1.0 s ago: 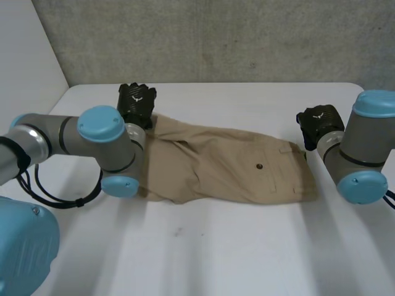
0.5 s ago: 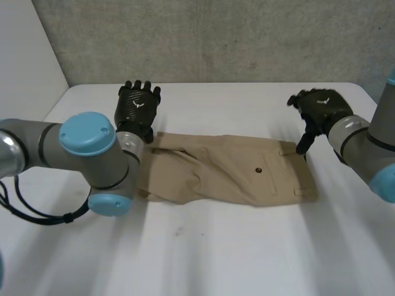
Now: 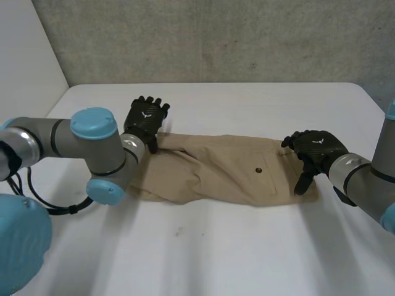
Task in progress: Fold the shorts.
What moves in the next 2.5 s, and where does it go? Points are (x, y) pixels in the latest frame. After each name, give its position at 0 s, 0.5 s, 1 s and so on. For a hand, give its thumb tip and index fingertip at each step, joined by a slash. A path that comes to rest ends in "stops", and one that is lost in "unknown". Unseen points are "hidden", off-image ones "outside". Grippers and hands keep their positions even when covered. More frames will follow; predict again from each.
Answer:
khaki shorts: (222, 168) (218, 166) (221, 167) (231, 168) (225, 165) (217, 162)
left black robot hand: (154, 150)/(167, 106) (158, 131)/(167, 86) (146, 141)/(161, 93) (137, 160)/(153, 105) (133, 166)/(148, 105) (131, 169)/(145, 103)
right black robot hand: (299, 191)/(283, 145) (297, 195)/(282, 149) (305, 195)/(291, 154) (336, 172)/(328, 154) (271, 187)/(245, 163) (201, 205)/(156, 173)

